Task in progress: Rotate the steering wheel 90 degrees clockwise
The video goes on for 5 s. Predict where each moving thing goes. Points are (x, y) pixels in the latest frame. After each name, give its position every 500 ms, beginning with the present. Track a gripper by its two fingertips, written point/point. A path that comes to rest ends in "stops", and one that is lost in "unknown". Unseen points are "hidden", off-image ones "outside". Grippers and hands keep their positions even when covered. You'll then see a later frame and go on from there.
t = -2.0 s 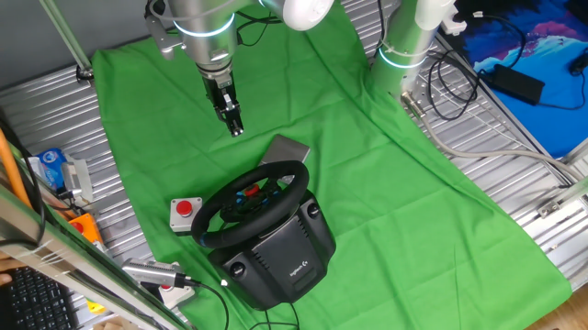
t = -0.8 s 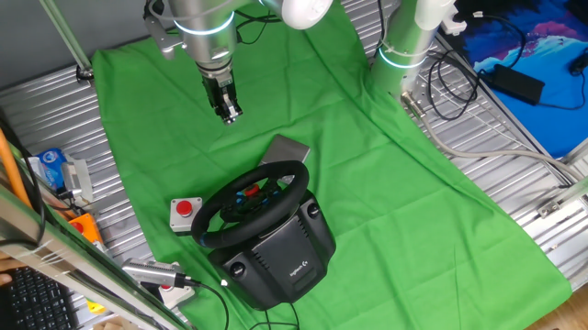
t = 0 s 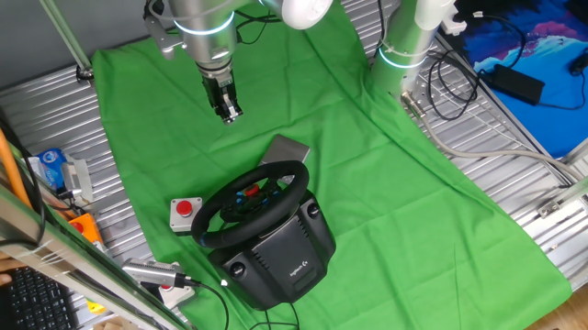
gripper: (227, 122)/(227, 122) (227, 122)/(227, 122) (227, 122)/(227, 122) (227, 121)/(227, 121) (227, 121)/(227, 121) (227, 121)/(227, 121) (228, 121)/(228, 121) (229, 121)/(229, 121) (228, 123)/(228, 123) (230, 131)/(230, 131) (241, 144)/(241, 144)

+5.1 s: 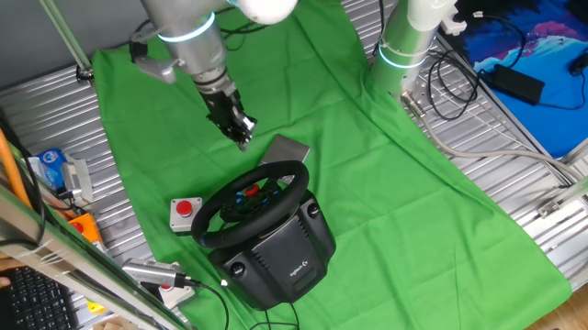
gripper: (245, 149)/(245, 149) (252, 165)/(252, 165) (260, 172)/(260, 172) (264, 178)/(264, 178) (266, 181)/(266, 181) (267, 180)/(267, 180) outside (269, 181)/(269, 181) (270, 180)/(270, 180) (272, 177)/(272, 177) (271, 175)/(271, 175)

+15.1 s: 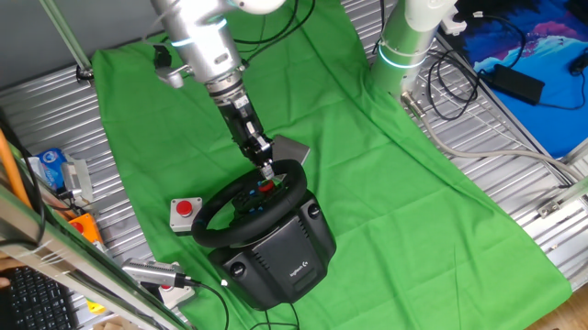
gripper: (269, 174)/(269, 174) (266, 169)/(266, 169) (266, 169)/(266, 169) (271, 169)/(271, 169) (277, 175)/(277, 175) (282, 180)/(282, 180) stops

